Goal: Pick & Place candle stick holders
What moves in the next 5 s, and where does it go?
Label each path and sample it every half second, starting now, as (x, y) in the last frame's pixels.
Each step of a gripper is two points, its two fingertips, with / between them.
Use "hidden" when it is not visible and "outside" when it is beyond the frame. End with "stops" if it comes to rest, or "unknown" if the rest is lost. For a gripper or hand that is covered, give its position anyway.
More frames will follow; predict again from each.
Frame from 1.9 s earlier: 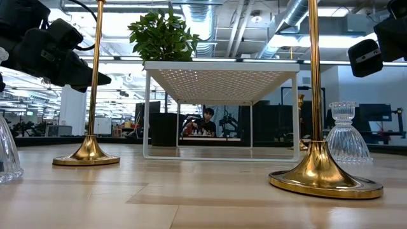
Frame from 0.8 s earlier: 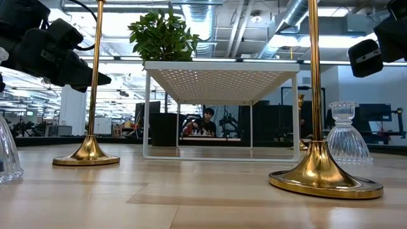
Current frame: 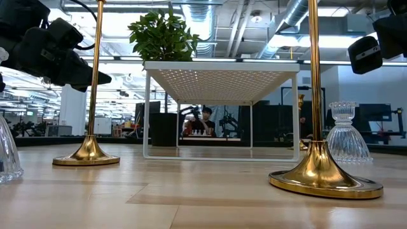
left gripper: (111, 80)/(85, 91) (111, 78)/(85, 90) (112, 75)/(85, 89) (113, 74)/(86, 88) (108, 70)/(86, 87) (91, 54)/(90, 81) (90, 60)/(97, 86) (90, 64)/(104, 89) (96, 63)/(110, 88) (102, 62)/(116, 87) (115, 66)/(114, 89)
right gripper: (373, 25)/(352, 64) (371, 25)/(352, 64) (368, 27)/(352, 65) (357, 35)/(353, 70) (329, 60)/(357, 84) (325, 62)/(355, 85) stops

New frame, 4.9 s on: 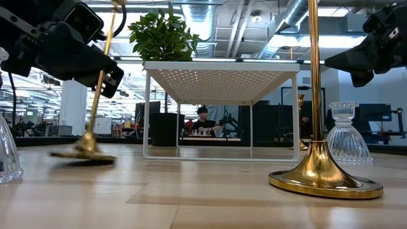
tall brass candlestick holder: (97, 87) (104, 84) (115, 68) (125, 40) (151, 20) (174, 22) (183, 32) (185, 38) (187, 40) (188, 41) (193, 41)
left gripper: (114, 65)/(117, 88) (120, 72)/(103, 92) (125, 63)/(112, 69) (132, 35)/(122, 38) (155, 10)/(146, 12) (182, 16)/(172, 18) (191, 32)/(180, 34) (192, 42)/(182, 44) (193, 47)/(184, 48) (194, 49)/(184, 50) (196, 48)/(178, 55)

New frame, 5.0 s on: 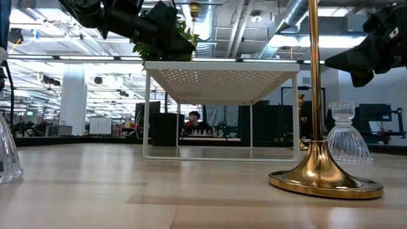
left gripper: (196, 48)/(178, 55) (185, 34)/(160, 48) (176, 21)/(158, 39) (168, 9)/(155, 30) (179, 7)/(166, 38) (180, 4)/(165, 35) (171, 20)/(149, 37) (159, 40)/(135, 49) (155, 45)/(127, 56) (153, 47)/(123, 60) (153, 47)/(123, 60)
right gripper: (325, 62)/(355, 85) (325, 62)/(355, 85) (326, 62)/(355, 85) (326, 61)/(355, 86) (328, 59)/(354, 85) (333, 43)/(347, 78) (335, 27)/(337, 68) (327, 20)/(323, 58) (321, 28)/(307, 66) (312, 25)/(296, 65) (312, 19)/(296, 62)

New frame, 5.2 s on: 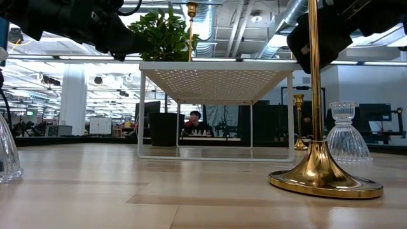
medium brass candlestick holder: (319, 99) (319, 99) (319, 99) (319, 99) (317, 99) (323, 100) (325, 80) (316, 56) (263, 13) (229, 39) (221, 46)
right gripper: (315, 18)/(298, 62) (316, 18)/(298, 62) (316, 18)/(299, 62) (321, 14)/(304, 60) (318, 10)/(304, 69) (302, 3)/(291, 76) (295, 1)/(286, 64) (284, 0)/(281, 47) (258, 0)/(271, 15) (217, 28)/(229, 30) (209, 46)/(220, 48)

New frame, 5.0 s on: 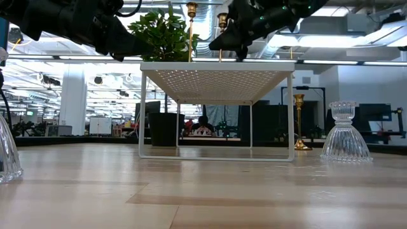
medium brass candlestick holder: (221, 46) (222, 48) (220, 51) (217, 53) stops
right gripper: (209, 46)/(220, 48) (211, 50)/(221, 51) (209, 53)/(219, 54) (207, 56)/(217, 57) (205, 59)/(215, 60) (204, 58)/(214, 58) (203, 57)/(214, 58) (203, 57)/(217, 59) (206, 59)/(226, 62) (211, 62)/(238, 65) (240, 57)/(248, 64)

